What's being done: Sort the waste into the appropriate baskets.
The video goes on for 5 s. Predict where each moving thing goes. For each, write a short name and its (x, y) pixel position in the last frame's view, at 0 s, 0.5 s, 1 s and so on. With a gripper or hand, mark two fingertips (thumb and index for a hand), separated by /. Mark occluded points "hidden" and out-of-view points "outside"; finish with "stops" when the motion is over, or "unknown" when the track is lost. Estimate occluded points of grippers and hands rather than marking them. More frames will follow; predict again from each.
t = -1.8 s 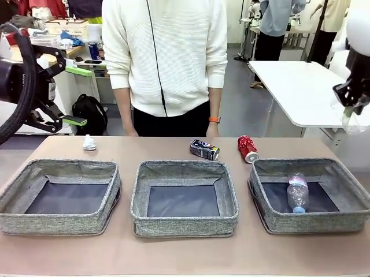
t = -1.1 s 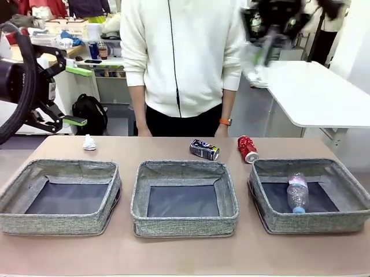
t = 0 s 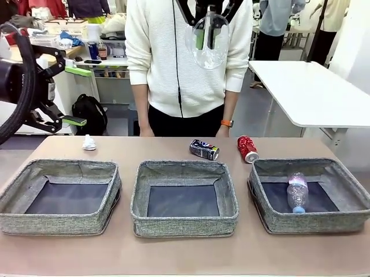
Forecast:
clear plastic cup: (208, 42) (208, 41) (207, 41) (207, 41) (207, 41) (207, 41) (207, 41) (257, 72) (287, 149) (299, 168) (296, 172)
hand on the right: (216, 139)/(219, 147) (214, 139)/(218, 147) (213, 139)/(217, 147) (211, 129)/(211, 134) (237, 121)/(252, 130) (256, 119)/(283, 133) (257, 121)/(284, 136) stops
robot's right gripper: (210, 49)/(201, 49) (209, 48)/(201, 49) (209, 48)/(201, 49) (209, 48)/(201, 49) (209, 48)/(201, 49) (209, 48)/(201, 49) (209, 48)/(201, 49) (261, 71)/(253, 72) (290, 146)/(283, 147) (300, 165)/(293, 165) (309, 161)/(284, 162)

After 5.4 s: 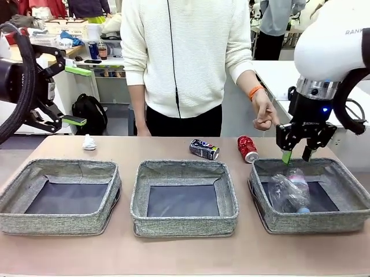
hand on the left: (151, 139)/(147, 147) (150, 139)/(145, 146) (147, 138)/(143, 145) (139, 138)/(135, 146) (137, 138)/(133, 146) (145, 138)/(141, 146) stops
hand on the right: (257, 121)/(283, 137) (242, 113)/(255, 123) (209, 111)/(209, 118) (207, 138)/(212, 145) (206, 138)/(210, 146) (208, 139)/(212, 146) (211, 137)/(216, 143) (215, 126)/(227, 134) (219, 113)/(239, 128) stops
robot's right gripper: (307, 159)/(285, 160) (313, 156)/(281, 156) (272, 132)/(248, 114) (256, 107)/(256, 70) (256, 108)/(251, 74) (256, 108)/(251, 75) (256, 108)/(251, 75) (256, 108)/(251, 75) (256, 108)/(251, 75) (256, 108)/(251, 75) (253, 107)/(234, 94)

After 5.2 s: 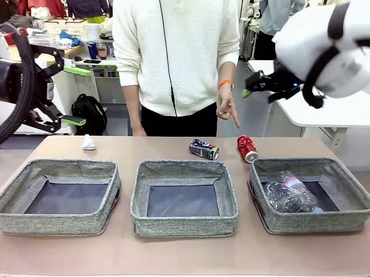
crushed red soda can: (247, 149) (247, 149) (247, 149) (247, 149) (247, 149) (247, 149) (248, 149) (250, 149) (252, 149) (255, 146) (275, 126)
hand on the right: (219, 113)/(239, 128) (220, 113)/(240, 128) (220, 113)/(239, 128) (220, 114)/(239, 129) (219, 114)/(238, 129) (219, 114)/(238, 129) (219, 114)/(238, 130) (219, 115)/(238, 130) (219, 115)/(238, 130) (219, 115)/(238, 130) (215, 123)/(227, 134)
robot's right gripper: (266, 102)/(244, 95) (272, 106)/(249, 101) (273, 130)/(249, 130) (261, 143)/(239, 142) (260, 151)/(239, 149) (257, 151)/(237, 149) (254, 154)/(238, 153) (251, 155)/(246, 155) (250, 155)/(246, 155) (250, 155)/(250, 155) (267, 131)/(267, 131)

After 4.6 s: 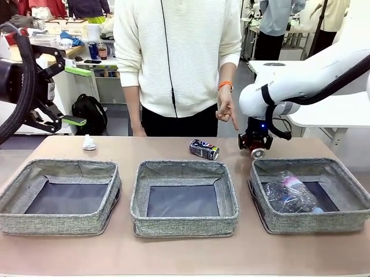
crushed red soda can: (256, 146) (282, 120) (295, 111) (276, 93) (243, 59) (211, 25) (209, 29) stops
hand on the right: (219, 115)/(238, 130) (214, 128)/(223, 138) (207, 138)/(211, 146) (206, 138)/(210, 146) (210, 138)/(213, 146) (213, 138)/(217, 146) (213, 139)/(217, 147) (213, 139)/(216, 147) (211, 138)/(214, 145) (204, 132)/(205, 138) (195, 117)/(191, 129)
robot's right gripper: (252, 153)/(252, 153) (274, 125)/(274, 125) (284, 121)/(284, 121) (264, 122)/(264, 122) (210, 72)/(210, 72) (207, 50)/(207, 50) (204, 53)/(204, 53) stops

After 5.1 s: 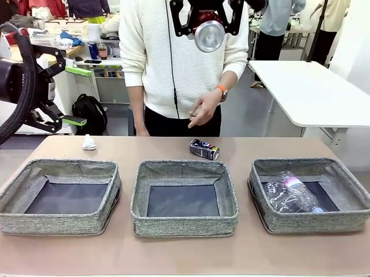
crushed red soda can: (208, 29) (208, 29) (201, 52) (194, 76) (193, 143) (187, 171) (186, 171) (184, 180) (179, 202) (185, 201) (185, 201)
hand on the right: (193, 114)/(188, 128) (184, 119)/(195, 137) (184, 119)/(194, 137) (183, 119)/(194, 137) (183, 119)/(194, 137) (183, 119)/(194, 137) (183, 119)/(194, 137) (183, 119)/(194, 137) (183, 119)/(194, 137) (185, 118)/(194, 133) (195, 117)/(199, 123)
robot's right gripper: (204, 53)/(204, 53) (204, 53)/(204, 53) (204, 53)/(204, 53) (194, 74)/(194, 74) (189, 153)/(189, 153) (179, 183)/(179, 183) (188, 178)/(169, 178) (195, 173)/(166, 172) (196, 172)/(166, 172) (200, 165)/(168, 163) (216, 146)/(183, 120)

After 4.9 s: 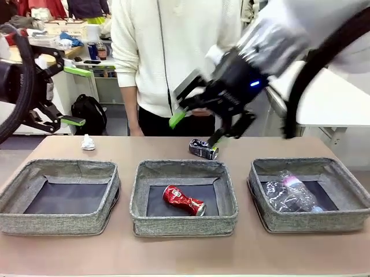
hand on the left: (144, 138)/(140, 145) (138, 138)/(134, 145) (139, 138)/(135, 146) (145, 138)/(141, 146) (153, 138)/(148, 146) (138, 128)/(130, 137) (117, 117)/(102, 127) (117, 120)/(99, 129) stops
hand on the right: (191, 111)/(195, 118) (211, 137)/(215, 145) (207, 138)/(211, 146) (210, 139)/(213, 147) (215, 139)/(219, 147) stops
robot's left gripper: (89, 76)/(85, 120) (89, 76)/(85, 120) (89, 76)/(85, 120) (89, 76)/(85, 120) (89, 76)/(85, 120) (89, 76)/(85, 120) (89, 76)/(85, 120) (90, 79)/(84, 122) (88, 112)/(64, 127) (82, 115)/(54, 121) (88, 130)/(63, 135)
robot's right gripper: (207, 147)/(172, 128) (263, 142)/(254, 101) (274, 131)/(271, 92) stops

